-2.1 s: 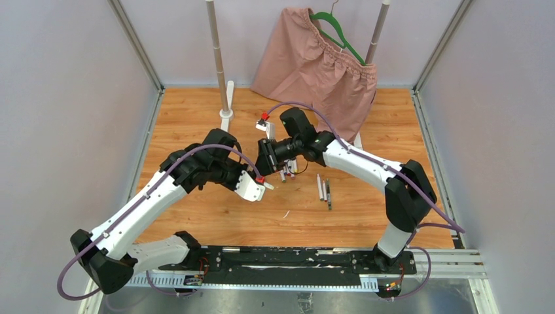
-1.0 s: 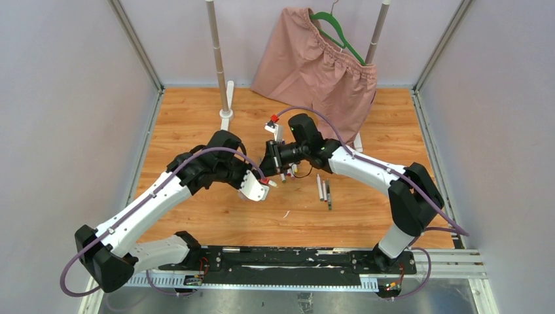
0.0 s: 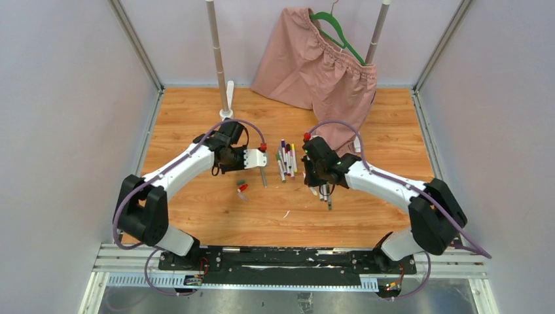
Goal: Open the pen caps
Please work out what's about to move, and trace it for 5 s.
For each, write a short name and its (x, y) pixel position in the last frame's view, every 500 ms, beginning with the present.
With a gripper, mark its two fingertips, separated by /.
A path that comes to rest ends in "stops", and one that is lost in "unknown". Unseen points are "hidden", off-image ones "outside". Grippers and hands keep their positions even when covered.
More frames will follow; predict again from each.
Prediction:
grey pen: (263, 173) (263, 173) (263, 173) (263, 173) (263, 173) (263, 173) (267, 175) (258, 183) (250, 190) stops
grey pen cap: hidden hidden (261, 162) (261, 162) hidden hidden hidden hidden (239, 182) hidden hidden
robot's left gripper: (234, 165)/(234, 167) (243, 173)/(243, 175) (243, 174)/(245, 179) (236, 156)/(242, 167) (205, 137)/(222, 156) (201, 134)/(218, 154) (213, 145)/(223, 170) (226, 156)/(224, 184) (235, 170)/(229, 184) (233, 174)/(232, 175) (232, 173)/(232, 174)
robot's right gripper: (308, 181)/(309, 181) (311, 179)/(311, 179) (311, 180)/(317, 179) (293, 166)/(302, 164) (260, 170)/(268, 166) (261, 173)/(266, 170) (267, 174)/(267, 174) (252, 177)/(252, 177) (243, 186)/(243, 186) (239, 188)/(244, 185) (237, 186)/(241, 184)

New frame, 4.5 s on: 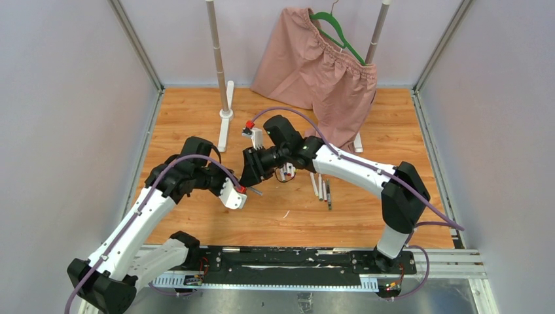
grey pen: (250, 188) (250, 186) (254, 184) (279, 188) (302, 184) hidden (305, 183) (304, 183) (303, 183) (306, 182) (309, 182)
robot's left gripper: (233, 174)/(232, 175) (233, 172)/(232, 174) (235, 170)/(234, 171) (224, 155)/(224, 157) (241, 162)/(241, 163) (256, 174)/(256, 175) (256, 179)/(257, 184) (256, 174)/(257, 180) (252, 164)/(254, 170) stops
robot's right gripper: (239, 187)/(244, 185) (237, 186)/(241, 185) (245, 186)/(245, 186) (272, 200)/(273, 200) (301, 177)/(301, 177) (306, 181)/(308, 181) (303, 180)/(308, 180) (304, 170)/(308, 170) (294, 180)/(296, 180) (300, 182)/(301, 182) (302, 172)/(305, 172)

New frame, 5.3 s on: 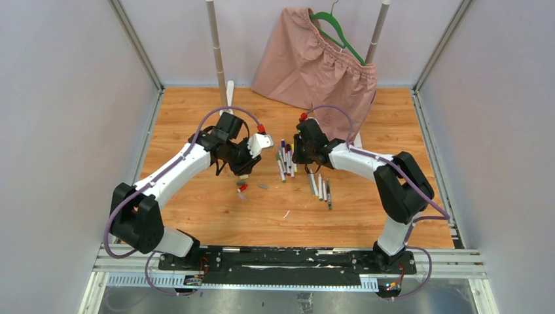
white marker with yellow tip: (294, 158) (294, 158) (296, 157) (298, 157) (299, 156) (299, 156) (300, 156) (299, 155) (292, 155) (275, 177) (269, 183)
yellow pen cap: (293, 147) (293, 147) hidden hidden (298, 146) hidden hidden hidden (286, 144) (266, 167) (260, 172)
robot's left gripper: (249, 166)/(251, 172) (248, 166)/(250, 172) (248, 164)/(250, 171) (244, 156)/(247, 167) (241, 152)/(243, 166) (235, 148)/(241, 174) (232, 145)/(238, 172) (227, 133)/(234, 160) (237, 152)/(231, 179) (258, 158)/(245, 179) (259, 163)/(253, 172)
robot's right gripper: (294, 159)/(298, 159) (295, 158)/(298, 158) (296, 159)/(299, 159) (298, 148)/(298, 148) (299, 150)/(305, 150) (300, 157)/(306, 156) (299, 157)/(304, 157) (301, 156)/(301, 156) (292, 153)/(292, 153) (273, 179)/(273, 179) (265, 181)/(265, 181)

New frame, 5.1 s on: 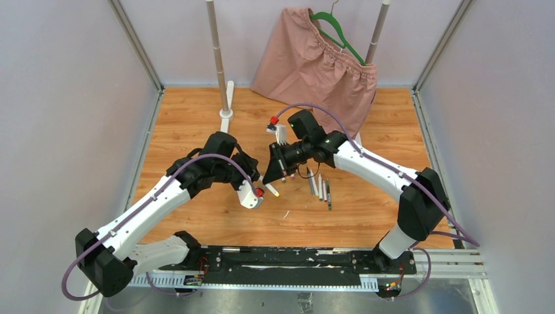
white marker with yellow tip: (268, 185) (268, 182) (279, 183) (292, 186) (304, 188) (307, 185) stops
robot's left gripper: (258, 162)/(254, 169) (255, 165)/(254, 167) (253, 165)/(252, 167) (238, 156)/(237, 157) (241, 154)/(241, 156) (247, 168)/(247, 170) (251, 174)/(251, 178) (254, 177)/(253, 182) (250, 161)/(251, 168) (241, 149)/(247, 166) (234, 145)/(245, 167)
robot's right gripper: (264, 182)/(264, 182) (259, 181)/(263, 180) (261, 182)/(261, 182) (280, 201)/(281, 201) (304, 182)/(304, 182) (305, 179)/(305, 179) (302, 176)/(306, 176) (302, 171)/(306, 171) (297, 162)/(300, 162) (292, 160)/(295, 159) (293, 160)/(295, 160)

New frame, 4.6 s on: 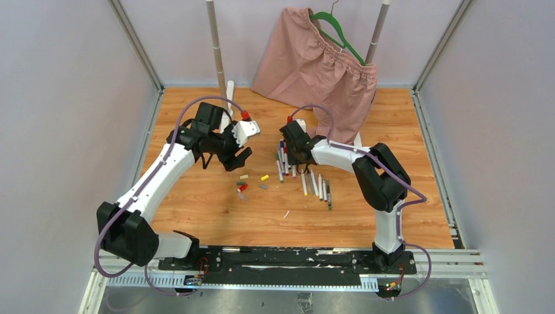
white marker with pink tip: (293, 163) (295, 162) (296, 161) (296, 161) (297, 161) (297, 160) (283, 152) (269, 176) (265, 177) (265, 176) (270, 180)
pink pen cap: hidden hidden hidden hidden hidden hidden (277, 141) (259, 167) (254, 168) hidden hidden
robot's left gripper: (237, 148)/(245, 165) (233, 144)/(244, 166) (231, 129)/(242, 155) (231, 129)/(241, 155) (232, 128)/(241, 156) (235, 128)/(244, 156) (237, 137)/(234, 166) (257, 148)/(245, 169) (253, 159)/(249, 165) stops
robot's right gripper: (293, 160)/(296, 160) (294, 159)/(296, 159) (294, 144)/(294, 144) (296, 159)/(300, 159) (294, 160)/(298, 159) (296, 159)/(297, 159) (282, 150)/(283, 150) (264, 173)/(265, 172) (258, 172)/(258, 172) stops

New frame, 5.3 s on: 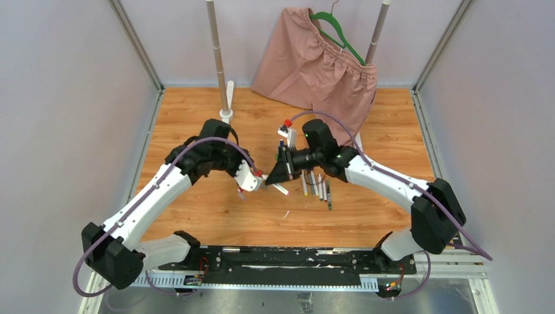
white marker with pink tip: (277, 186) (290, 184) (301, 181) stops
robot's left gripper: (248, 153)/(246, 156) (235, 148)/(234, 150) (243, 165)/(243, 168) (245, 184)/(245, 186) (249, 186)/(250, 189) (249, 182)/(252, 191) (250, 164)/(253, 172) (239, 158)/(245, 169) (236, 154)/(247, 176) (234, 151)/(245, 174) (237, 145)/(240, 172)
robot's right gripper: (266, 183)/(267, 182) (289, 189)/(290, 189) (299, 178)/(300, 178) (293, 175)/(294, 175) (294, 174)/(295, 174) (298, 175)/(300, 175) (299, 170)/(304, 170) (286, 155)/(292, 155) (289, 156)/(293, 156) (292, 156)/(292, 156) (284, 155)/(284, 155)

